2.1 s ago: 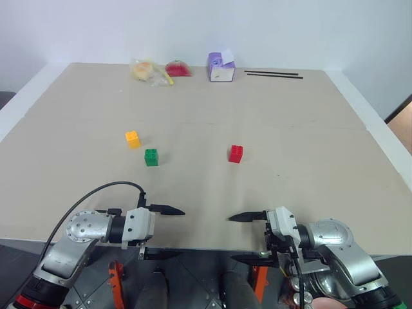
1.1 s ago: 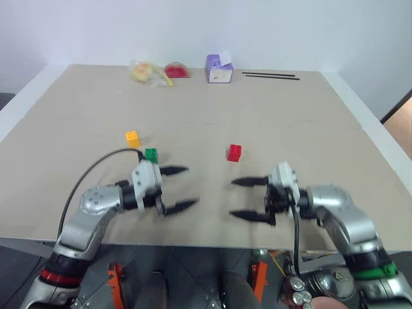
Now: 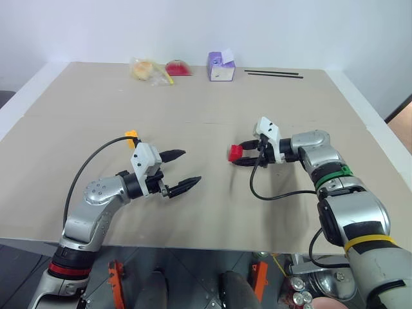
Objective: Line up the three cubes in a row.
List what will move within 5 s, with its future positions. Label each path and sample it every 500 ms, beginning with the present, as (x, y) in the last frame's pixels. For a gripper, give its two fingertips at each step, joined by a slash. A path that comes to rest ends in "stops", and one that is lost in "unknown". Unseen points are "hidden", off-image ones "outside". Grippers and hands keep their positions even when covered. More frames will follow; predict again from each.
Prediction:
red cube: (236, 154) (233, 161) (232, 176) (237, 186) stops
green cube: hidden hidden (151, 157) (151, 157) (151, 157) (151, 157) (151, 157) (152, 157) (157, 161) (175, 179) (196, 187)
left gripper: (186, 152)/(202, 177) (185, 162)/(198, 190) (183, 184)/(190, 217) (182, 179)/(191, 211) (156, 153)/(173, 176) (153, 152)/(165, 172) (149, 151)/(158, 169) (146, 151)/(152, 165) (151, 156)/(154, 167) (170, 173)/(172, 185) (191, 180)/(192, 192)
right gripper: (238, 146)/(231, 162) (235, 153)/(232, 165) (232, 167)/(232, 181) (234, 174)/(237, 191) (222, 156)/(227, 183) (220, 157)/(225, 186) (218, 159)/(222, 189) (216, 160)/(221, 191) (218, 160)/(222, 190) (227, 158)/(230, 189) (234, 158)/(236, 187)

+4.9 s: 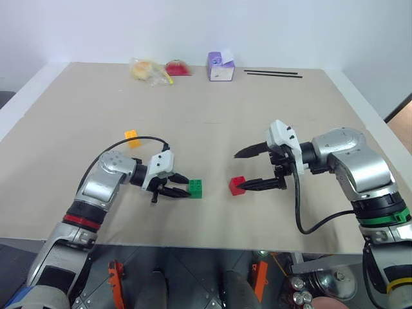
yellow cube: (133, 139) (133, 139) (133, 139) (133, 139) (136, 136) hidden hidden hidden (157, 166) (163, 182) (162, 187)
left gripper: (190, 182)/(191, 194) (187, 164)/(195, 178) (182, 143)/(198, 161) (136, 138)/(153, 143) (129, 136)/(138, 138) (129, 136)/(138, 137) (129, 135)/(138, 136) (132, 138)/(141, 141) (147, 158)/(154, 168) (156, 176)/(160, 188) (156, 180)/(159, 195)
right gripper: (234, 156)/(236, 186) (233, 154)/(234, 183) (231, 150)/(230, 178) (222, 139)/(221, 167) (218, 134)/(216, 162) (218, 133)/(215, 160) (218, 130)/(214, 156) (218, 130)/(215, 156) (217, 139)/(219, 168) (216, 146)/(220, 176) (217, 147)/(221, 177)

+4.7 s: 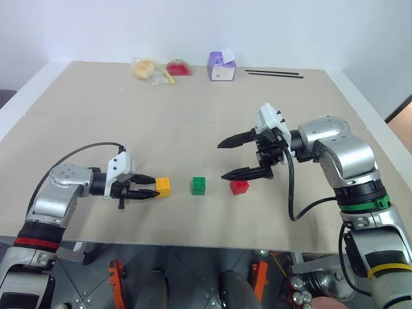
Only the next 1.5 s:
left gripper: (156, 181)/(160, 193) (155, 180)/(158, 196) (154, 179)/(157, 199) (153, 178)/(156, 203)

